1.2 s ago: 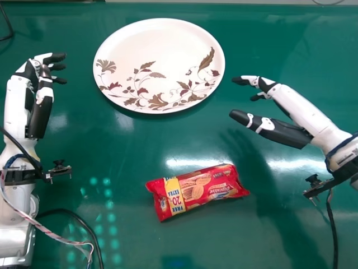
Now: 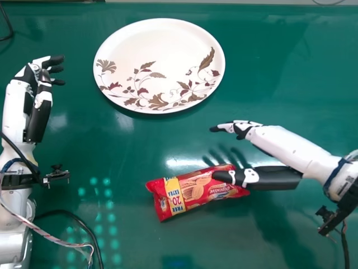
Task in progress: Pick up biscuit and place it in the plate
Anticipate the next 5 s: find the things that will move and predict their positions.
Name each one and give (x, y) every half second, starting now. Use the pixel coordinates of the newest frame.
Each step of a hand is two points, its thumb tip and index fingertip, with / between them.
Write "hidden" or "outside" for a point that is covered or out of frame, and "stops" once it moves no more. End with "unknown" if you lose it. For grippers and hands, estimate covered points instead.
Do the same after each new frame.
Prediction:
red biscuit packet: (196, 191) (196, 191) (196, 191) (196, 191) (196, 190) (195, 188) (197, 182) (200, 175) (208, 136) (198, 74) (170, 20)
left robot hand: (44, 69)/(64, 58) (46, 71)/(64, 58) (46, 70)/(64, 57) (47, 69)/(64, 55) (47, 68)/(63, 53) (45, 65)/(62, 51) (41, 62)/(60, 47) (39, 60)/(58, 44) (40, 60)/(58, 44) (43, 59)/(60, 44) (46, 57)/(64, 41)
right robot hand: (213, 175)/(210, 129) (211, 200)/(209, 147) (209, 203)/(205, 148) (205, 211)/(201, 157) (199, 212)/(199, 164) (189, 203)/(197, 166) (184, 189)/(195, 163) (187, 180)/(197, 156) (195, 142)/(211, 113) (187, 74)/(207, 49) (158, 9)/(176, 0)

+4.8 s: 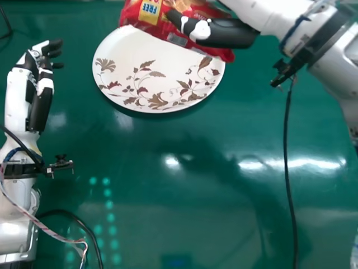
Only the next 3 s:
red biscuit packet: (177, 24) (159, 13) (158, 28) (158, 43) (158, 56) stops
left robot hand: (45, 57)/(62, 42) (48, 56)/(67, 40) (49, 59)/(67, 41) (50, 61)/(67, 43) (53, 64)/(68, 45) (61, 67)/(77, 50) (69, 71)/(86, 56)
right robot hand: (166, 13)/(186, 0) (147, 3)/(161, 0) (150, 16)/(160, 0) (154, 30)/(160, 0) (168, 37)/(172, 0) (227, 20)/(238, 0) (286, 3)/(303, 0)

